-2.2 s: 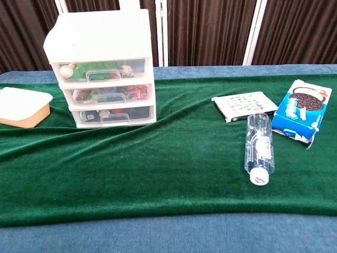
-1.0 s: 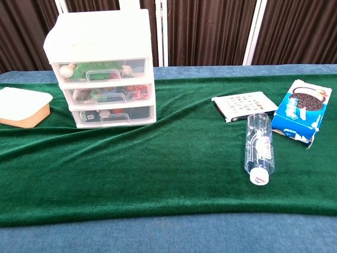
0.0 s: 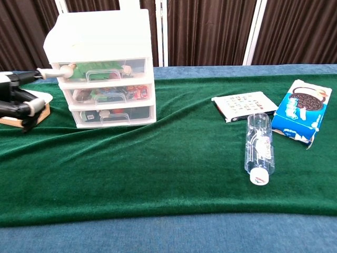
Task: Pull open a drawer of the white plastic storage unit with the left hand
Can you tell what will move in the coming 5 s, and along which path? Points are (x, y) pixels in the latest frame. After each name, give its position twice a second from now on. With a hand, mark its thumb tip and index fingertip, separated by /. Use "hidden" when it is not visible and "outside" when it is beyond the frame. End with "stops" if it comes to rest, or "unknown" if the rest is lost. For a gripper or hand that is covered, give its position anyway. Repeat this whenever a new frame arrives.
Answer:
five-fingered robot hand: (44, 101)/(63, 73) (75, 102)/(89, 79) (91, 101)/(102, 79) (100, 100)/(110, 78) (107, 99)/(117, 77) (109, 99)/(120, 77) (109, 101)/(121, 79) (103, 104)/(114, 81) (102, 102)/(113, 80) (108, 101)/(118, 79) (110, 100)/(120, 78)

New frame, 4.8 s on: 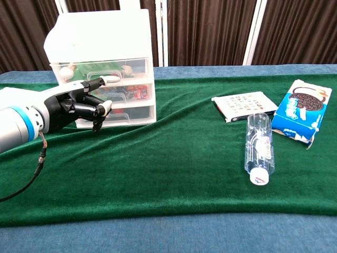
clear plastic drawer with green packet: (100, 72) (101, 72) (101, 74) (100, 75) (97, 78) stops
five-fingered robot hand: (111, 102)/(120, 79) (109, 98)/(119, 76) (110, 101)/(123, 81) (106, 102)/(121, 83) (97, 115)/(115, 94) (83, 126)/(106, 101) (62, 113)/(92, 81) (61, 72)/(87, 33) (76, 69)/(97, 33) (86, 81)/(107, 50) (90, 90)/(111, 62)

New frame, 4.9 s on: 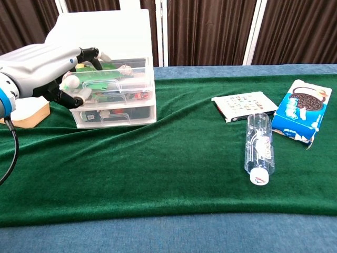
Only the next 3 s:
clear plastic drawer with green packet: (97, 78) (97, 79) (96, 82) (96, 84) (95, 86) stops
five-fingered robot hand: (90, 89)/(111, 61) (90, 91)/(111, 66) (87, 98)/(110, 72) (87, 100)/(112, 73) (86, 101)/(113, 73) (78, 94)/(107, 60) (71, 87)/(101, 49)

